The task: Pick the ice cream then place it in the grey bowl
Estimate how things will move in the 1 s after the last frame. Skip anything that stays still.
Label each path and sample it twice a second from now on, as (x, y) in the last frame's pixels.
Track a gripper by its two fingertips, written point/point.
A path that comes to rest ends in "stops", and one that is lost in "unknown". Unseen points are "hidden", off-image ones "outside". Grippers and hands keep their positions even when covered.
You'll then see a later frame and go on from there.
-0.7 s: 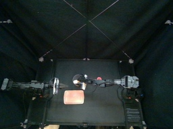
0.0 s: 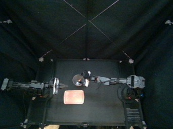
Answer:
right gripper: (81, 76)/(79, 83) (89, 82)/(89, 89) (100, 83)/(100, 91)

